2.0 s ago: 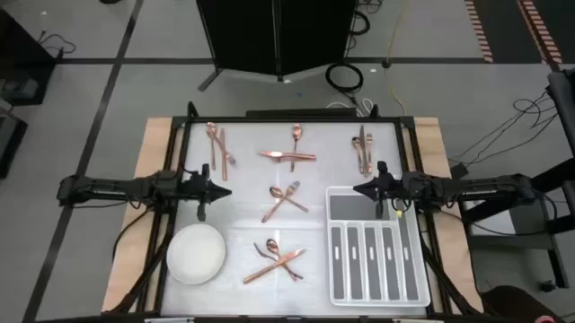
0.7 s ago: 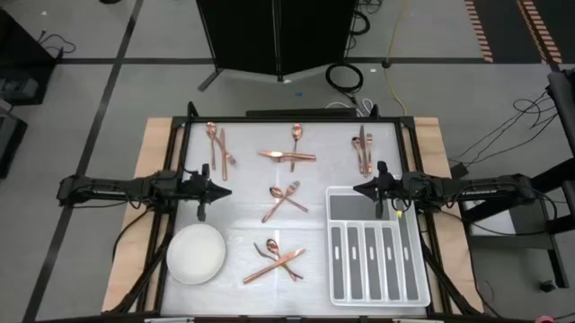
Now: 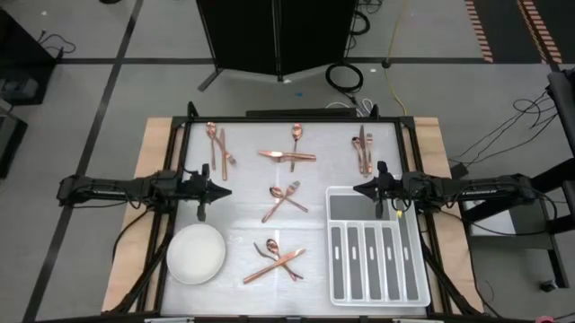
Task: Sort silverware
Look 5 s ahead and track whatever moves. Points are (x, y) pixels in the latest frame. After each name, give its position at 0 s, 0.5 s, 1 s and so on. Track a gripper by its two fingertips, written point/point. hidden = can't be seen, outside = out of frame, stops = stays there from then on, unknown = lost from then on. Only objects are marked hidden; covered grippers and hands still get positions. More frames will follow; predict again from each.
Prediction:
robot's left gripper: (232, 193)/(232, 193) (232, 185)/(232, 185) (224, 162)/(224, 162) (229, 171)/(229, 171) (234, 178)/(234, 178) (238, 182)/(238, 183) (246, 188)/(247, 196) (247, 192)/(248, 200) stops
robot's right gripper: (353, 188)/(353, 188) (353, 187)/(353, 187) (353, 180)/(353, 180) (346, 163)/(348, 159) (312, 164)/(314, 158) (295, 191)/(295, 185) (284, 237)/(280, 227) (269, 264)/(264, 254) (263, 275)/(257, 266) (269, 276)/(264, 267) (272, 270)/(270, 265)

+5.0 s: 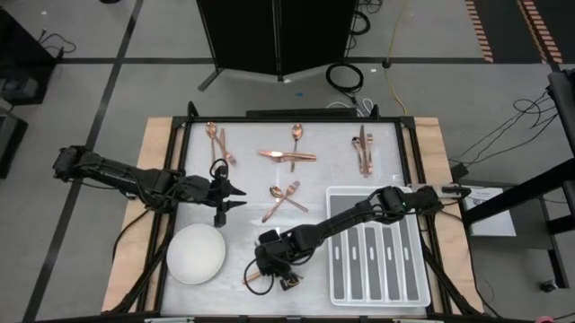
copper knife: (274, 266) (268, 270) hidden hidden (345, 248) (342, 256) (338, 263) stops
robot's left gripper: (246, 194)/(247, 202) (246, 197)/(246, 205) (246, 200)/(245, 208) (251, 194)/(251, 202) (260, 191)/(261, 199) (266, 195)/(267, 202) (266, 196)/(267, 203) (266, 196)/(267, 203) (267, 197)/(267, 205) (268, 196)/(269, 204) (263, 183)/(266, 190)
robot's right gripper: (272, 270)/(270, 265) (264, 272)/(263, 271) (302, 263)/(301, 263) (326, 256)/(325, 255) (350, 246)/(348, 246) (342, 259)/(341, 260) (337, 266)/(336, 266) (338, 266)/(334, 266) (333, 253)/(329, 251) (331, 200)/(331, 196) (306, 154)/(307, 152)

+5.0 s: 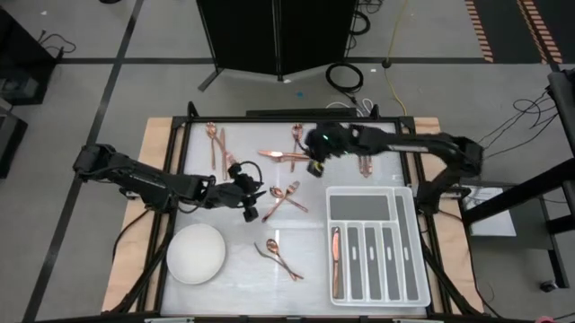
robot's left gripper: (264, 183)/(267, 190) (256, 175)/(259, 182) stops
robot's right gripper: (303, 153)/(304, 151) (287, 153)/(290, 146) (285, 154)/(288, 147) (292, 161)/(294, 153) (302, 158)/(304, 151) (306, 162)/(308, 158) (307, 158)/(307, 157) (302, 156)/(302, 156) (311, 167)/(311, 167) (305, 166)/(307, 162) (297, 164)/(299, 160)

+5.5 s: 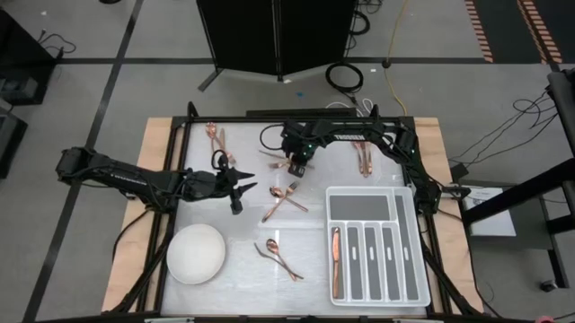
copper knife: (287, 159) (289, 154) (319, 177) (332, 215) (338, 249) (337, 256) (337, 261) stops
robot's left gripper: (255, 175)/(257, 183) (255, 175)/(257, 183) (255, 176)/(257, 183) (255, 176)/(257, 183) (255, 176)/(257, 183) (257, 173)/(260, 181) (258, 174)/(260, 182) (258, 174)/(260, 182) (258, 174)/(260, 181) (254, 176)/(257, 182) (246, 166)/(251, 171)
robot's right gripper: (299, 166)/(299, 165) (297, 158)/(297, 158) (330, 185)/(330, 185) (342, 226)/(342, 226) (338, 266)/(338, 266) (343, 264)/(343, 264) (343, 269)/(343, 269) (341, 268)/(344, 268) (341, 256)/(346, 254) (356, 206)/(359, 203) (363, 173)/(366, 171)

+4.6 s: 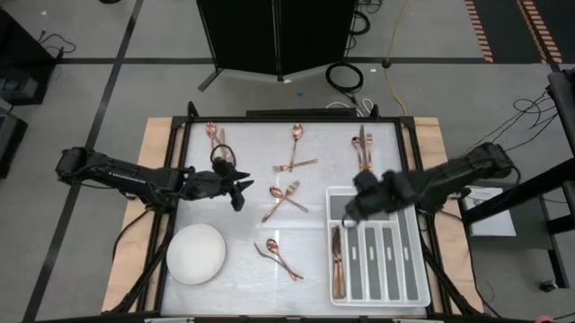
copper knife: (364, 151) (364, 151) (364, 151) (364, 151) (364, 151) (365, 151) (363, 142) (356, 137) (344, 157) (334, 185) (332, 226)
robot's left gripper: (250, 174)/(253, 180) (246, 165)/(251, 170) (255, 166)/(259, 172) (256, 166)/(259, 172) (256, 167)/(259, 173) (256, 167)/(259, 173) (256, 167)/(260, 173) (256, 168)/(260, 174) (257, 168)/(260, 174) (258, 167)/(261, 173) (263, 175)/(265, 182)
robot's right gripper: (360, 195)/(363, 192) (365, 166)/(368, 164) (363, 158)/(366, 157) (363, 152)/(367, 151) (362, 155)/(367, 153) (364, 153)/(364, 153) (362, 144)/(363, 143) (357, 141)/(358, 141) (345, 155)/(346, 155) (334, 190)/(335, 190) (329, 235)/(329, 235)

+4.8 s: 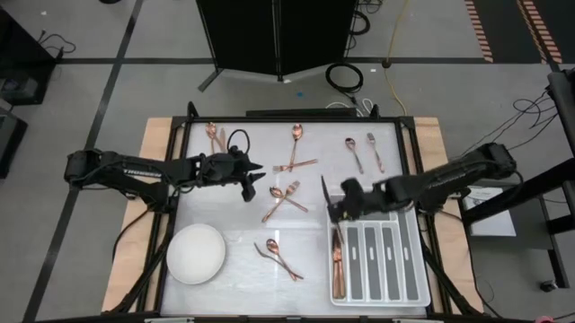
copper knife: (332, 209) (332, 250) (337, 262) (338, 262) (337, 262) (332, 261) stops
robot's left gripper: (263, 167)/(266, 174) (257, 187)/(258, 195) (255, 196)/(255, 203) (255, 201)/(255, 208) (254, 201)/(254, 208) (234, 175)/(238, 181) (220, 160)/(226, 162) stops
robot's right gripper: (332, 214)/(333, 214) (331, 254)/(332, 254) (338, 263)/(338, 263) (340, 267)/(342, 267) (336, 264)/(341, 263) (320, 254)/(324, 252) (316, 239)/(319, 235) (320, 232)/(322, 228) (326, 221)/(328, 216) stops

